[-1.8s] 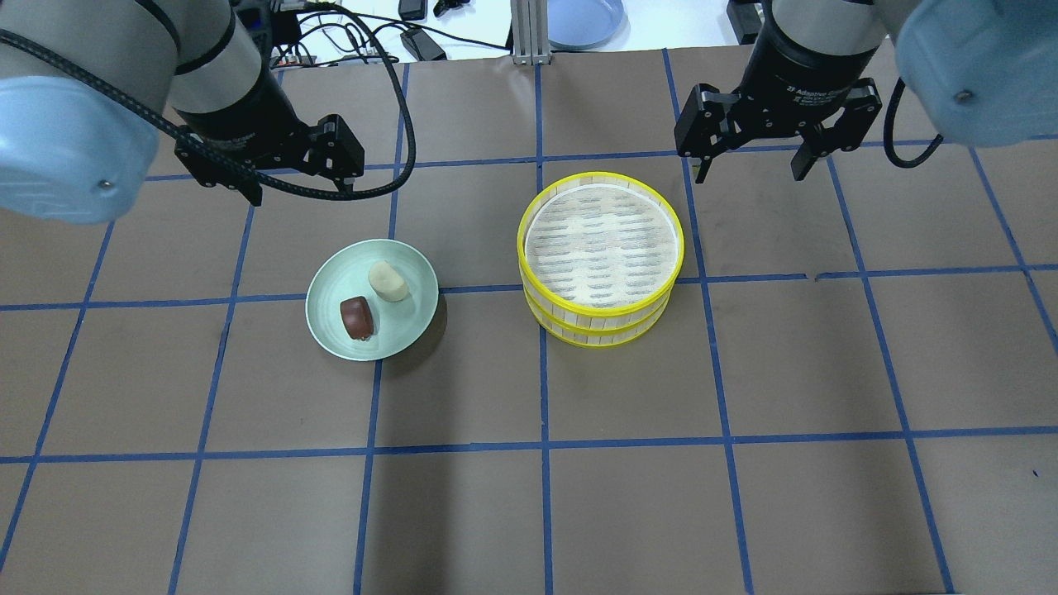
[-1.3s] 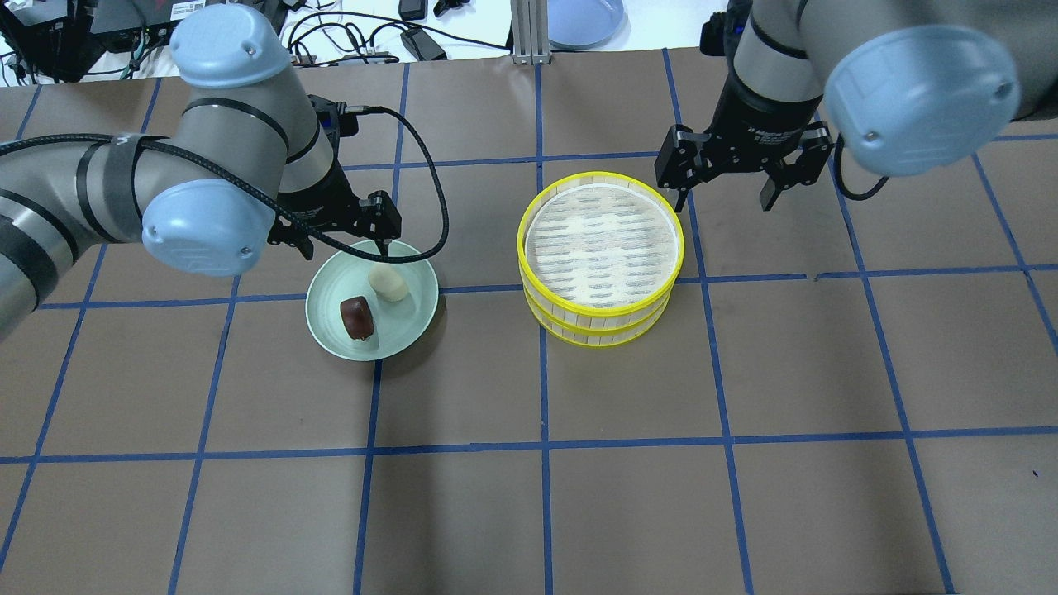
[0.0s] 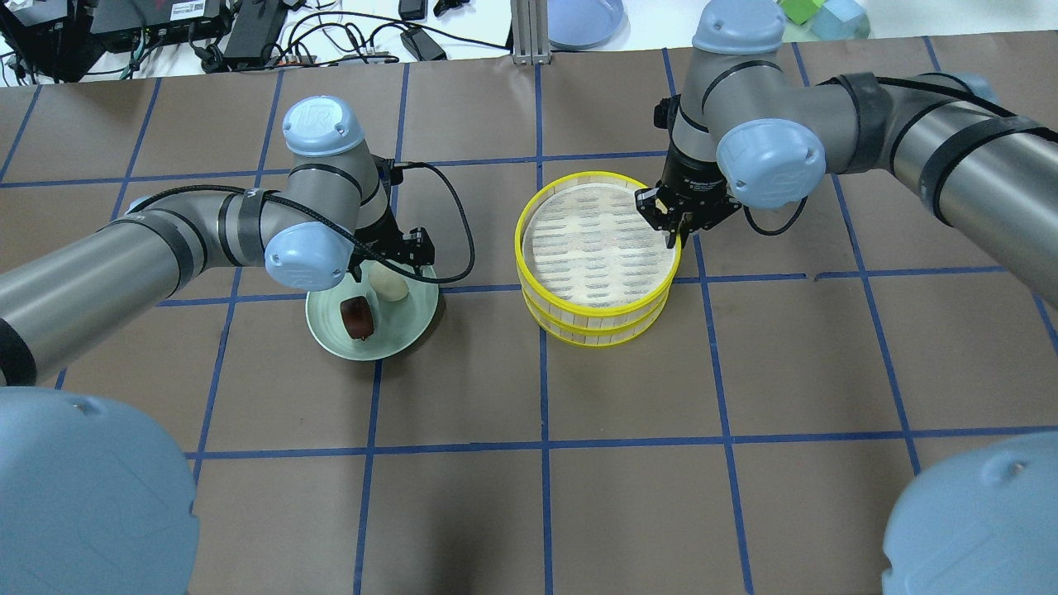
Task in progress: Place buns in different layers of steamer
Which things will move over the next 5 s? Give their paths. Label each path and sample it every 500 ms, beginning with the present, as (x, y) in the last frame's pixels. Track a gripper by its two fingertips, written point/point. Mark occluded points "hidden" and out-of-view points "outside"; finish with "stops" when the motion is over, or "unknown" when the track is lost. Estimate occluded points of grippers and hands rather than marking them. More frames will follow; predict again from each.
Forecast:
white bun: (388, 281) (389, 282) (397, 255) (434, 238) (499, 250) (564, 263) (633, 274) (620, 274) hidden hidden hidden
yellow-rimmed steamer tray: (597, 250) (596, 232) (647, 218) (707, 217) (741, 224) (775, 232) (791, 235) (729, 228) (606, 235) (589, 243) (594, 245)
robot's left gripper: (363, 279)/(419, 275) (372, 287)/(414, 285) (392, 264)/(400, 264) (451, 208)/(461, 207) (562, 230)/(568, 227) (583, 252)/(605, 239) (560, 239)/(617, 209) (430, 214)/(490, 199) (315, 266)/(374, 265) (320, 291)/(377, 287) (330, 302)/(386, 295)
robot's right gripper: (667, 242)/(681, 242) (671, 231)/(676, 231) (711, 207)/(716, 207) (822, 202)/(827, 201) (868, 211)/(874, 210) (867, 214)/(873, 213) (867, 213)/(873, 212) (806, 206)/(812, 205) (683, 226)/(689, 226) (660, 239)/(666, 238) (671, 238)/(677, 238)

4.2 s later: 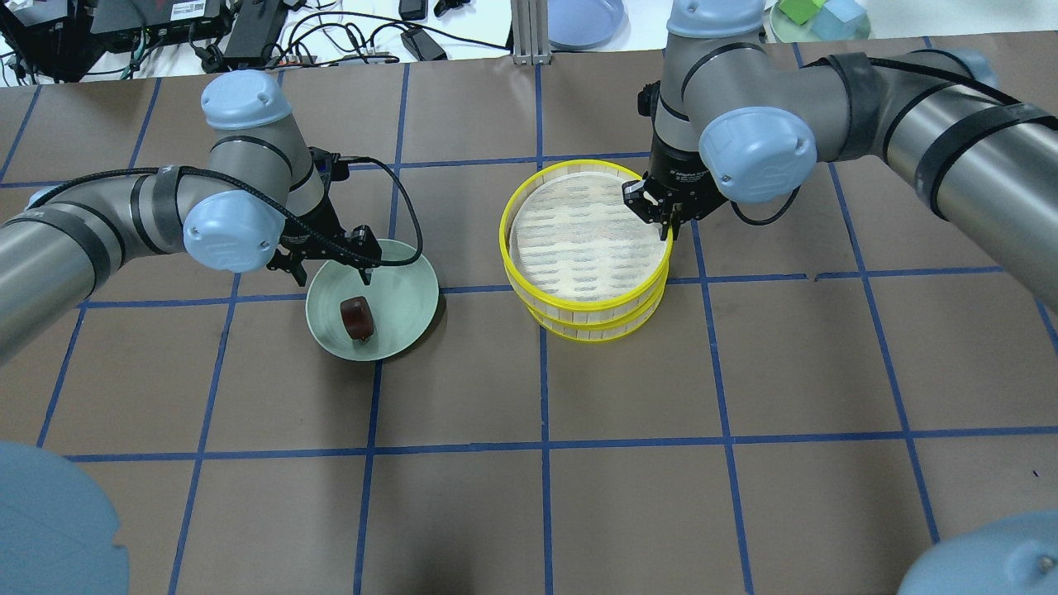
brown bun: (357, 317) (357, 317) (357, 317) (361, 314) (364, 290) (383, 261) (406, 236) (449, 221) (533, 218) (581, 226) (569, 228)
robot's left gripper: (309, 283)/(368, 281) (326, 294)/(383, 288) (333, 309)/(387, 303) (353, 315)/(378, 312) (364, 284)/(370, 283) (384, 250)/(390, 249) (405, 225)/(411, 224) (445, 210)/(451, 208) (526, 211)/(532, 208) (576, 221)/(582, 217) (561, 234)/(602, 200)
robot's right gripper: (665, 234)/(671, 233) (663, 239)/(669, 239) (672, 240)/(678, 239) (668, 237)/(674, 237) (667, 239)/(673, 238) (668, 240)/(674, 240) (659, 243)/(682, 241) (646, 215)/(711, 210) (688, 161)/(765, 159) (720, 134)/(807, 137) (723, 125)/(812, 129)

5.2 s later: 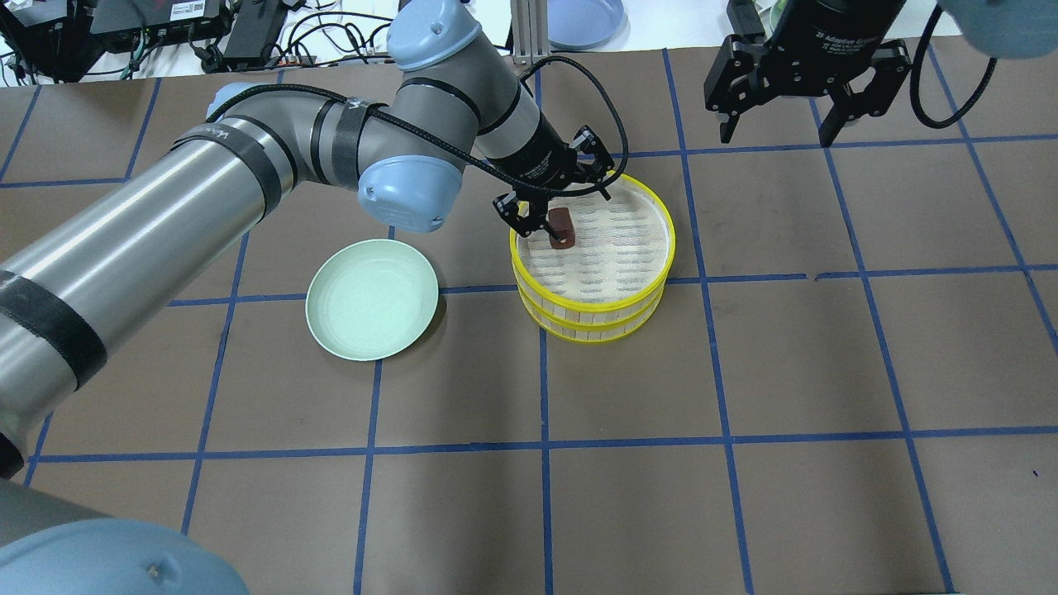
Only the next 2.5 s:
brown bun: (560, 228) (544, 233) stops
robot's left gripper: (558, 234)/(604, 197) (529, 228)/(583, 189) (431, 208)/(497, 187) (294, 192)/(373, 179) (230, 182)/(321, 171) (239, 190)/(329, 180)
robot's right gripper: (727, 136)/(818, 141) (730, 155)/(821, 159) (737, 140)/(828, 145) (754, 131)/(843, 135) stops

